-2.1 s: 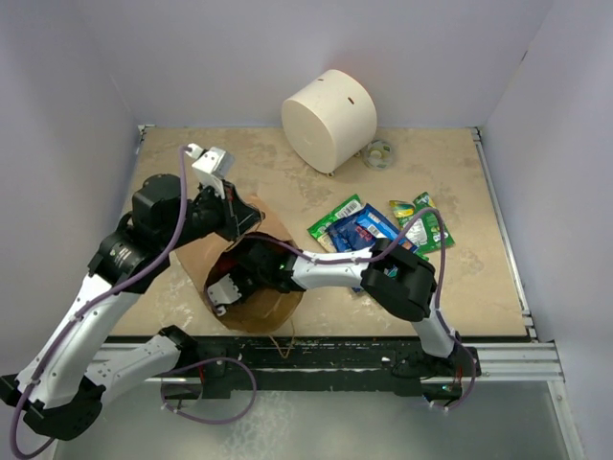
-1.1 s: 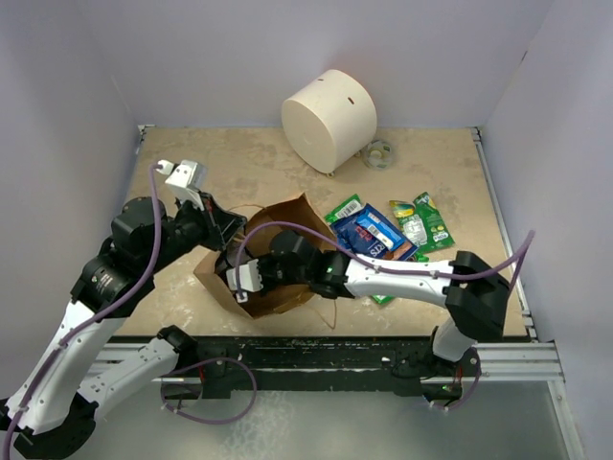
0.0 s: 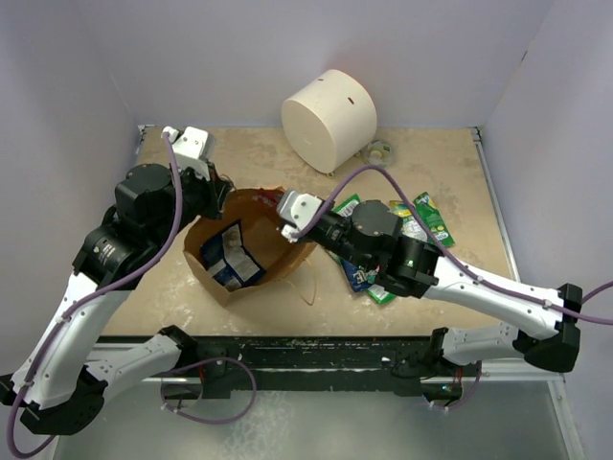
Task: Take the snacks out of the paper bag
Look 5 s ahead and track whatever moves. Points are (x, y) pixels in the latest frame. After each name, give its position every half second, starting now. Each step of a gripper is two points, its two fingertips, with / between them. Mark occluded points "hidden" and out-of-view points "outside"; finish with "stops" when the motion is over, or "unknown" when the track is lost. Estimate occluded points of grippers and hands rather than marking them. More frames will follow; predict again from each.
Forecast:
brown paper bag: (247, 243) (235, 235) (222, 218) (228, 202) (206, 213) (241, 231) (258, 251) (254, 270) (241, 263) (237, 259) (230, 261)
small red snack packet: (272, 199) (332, 205) (382, 212) (390, 193) (392, 186) stops
navy and white snack bag: (231, 256) hidden hidden hidden (184, 242) (225, 238) (240, 244) (246, 249) (240, 242) stops
robot's left gripper: (231, 181)/(231, 181) (197, 170)/(197, 170) (176, 155)/(176, 155) (172, 141)/(172, 141) (148, 139)/(148, 139) (266, 179)/(266, 179) (282, 208)/(282, 208) (271, 206)/(271, 206) (254, 196)/(254, 196) (246, 192)/(246, 192) (240, 184)/(240, 184)
robot's right gripper: (275, 195)/(275, 195) (342, 120)/(342, 120) (380, 156)/(380, 156) (347, 172)/(360, 168) (289, 201)/(305, 193) (291, 238)/(307, 229) (334, 228)/(357, 216) (296, 262)/(298, 233) (275, 256)/(278, 227) (267, 256)/(267, 226) (227, 268)/(222, 246)

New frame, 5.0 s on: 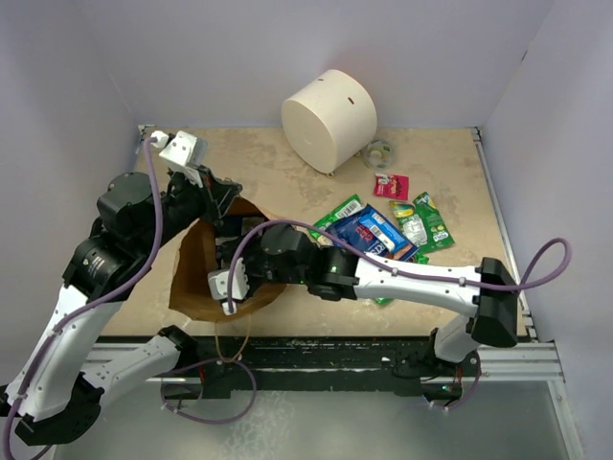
brown paper bag: (230, 261) (247, 253) (263, 257) (253, 245) (244, 236) (238, 234) (221, 226) (216, 236) (218, 241) (220, 247) (225, 261)
navy and white snack bag: (239, 242) (230, 244) (241, 260) (235, 257) (232, 255) hidden hidden hidden hidden hidden hidden
robot's left gripper: (241, 184)/(241, 184) (233, 176)/(233, 176) (254, 186)/(254, 186) (230, 178)/(230, 178) (215, 166)/(215, 166) (213, 167)/(213, 167) (206, 138)/(206, 138) (279, 208)/(279, 208) (252, 198)/(252, 198) (239, 235)/(239, 235) (259, 255)/(259, 255)
robot's right gripper: (227, 267)/(222, 246) (249, 252)/(244, 233) (253, 254)/(244, 234) (254, 245)/(254, 218) (276, 185)/(305, 175) (284, 218)/(304, 215) (271, 215)/(271, 215) (267, 247)/(268, 247) (261, 236)/(268, 237) (284, 252)/(296, 244) (296, 250)/(307, 235)

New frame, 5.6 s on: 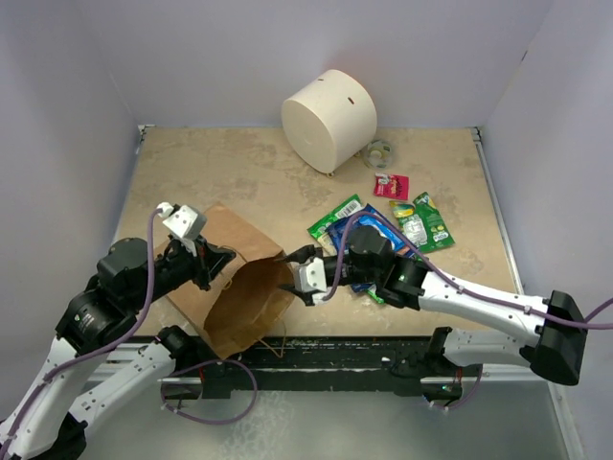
brown paper bag: (231, 279) (226, 276) (217, 274) (210, 275) (226, 269) (243, 262) (255, 255) (254, 247) (257, 239) (250, 244) (250, 249)
navy and white snack bag: hidden hidden hidden hidden hidden hidden hidden hidden hidden (234, 239) (259, 230)
robot's left gripper: (236, 251)/(236, 251) (222, 246)/(222, 246) (212, 237)/(212, 237) (220, 234)/(220, 234) (251, 206)/(251, 206) (268, 200)/(268, 200) (281, 205)/(281, 205) (266, 215)/(266, 215) (244, 214)/(244, 214) (235, 195)/(235, 195) (231, 184)/(231, 184)
robot's right gripper: (276, 286)/(273, 264) (239, 304)/(233, 292) (208, 287)/(203, 276) (198, 277)/(194, 265) (211, 281)/(209, 262) (230, 267)/(238, 245) (224, 268)/(240, 242) (230, 252)/(235, 244) (239, 246)/(239, 246) (246, 252)/(246, 252) (263, 254)/(263, 254)

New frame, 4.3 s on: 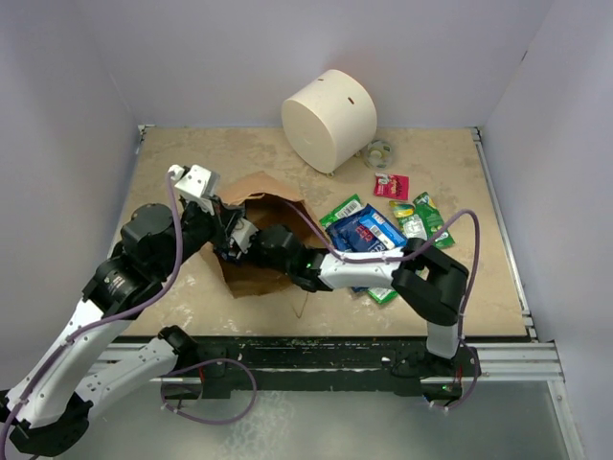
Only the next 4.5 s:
brown paper bag: (259, 236) (248, 249) (251, 241) (262, 223) (276, 194) (238, 184) (220, 196) stops
navy and white snack bag: (228, 241) (242, 240) (296, 191) (367, 126) (404, 146) (408, 166) (414, 178) (430, 196) (426, 206) (426, 209)
robot's left gripper: (243, 207)/(243, 207) (230, 189)/(230, 189) (231, 176)/(231, 176) (252, 148)/(252, 148) (231, 146)/(231, 146) (199, 161)/(199, 161) (183, 170)/(187, 168) (164, 181)/(188, 168) (144, 183)/(183, 167) (120, 153)/(167, 147)
robot's right gripper: (240, 244)/(240, 244) (254, 256)/(254, 256) (272, 233)/(272, 233) (365, 144)/(365, 144) (395, 175)/(395, 175) (387, 201)/(387, 201) (384, 209)/(384, 209) (416, 217)/(416, 217) (399, 219)/(433, 221) (404, 174)/(443, 176)

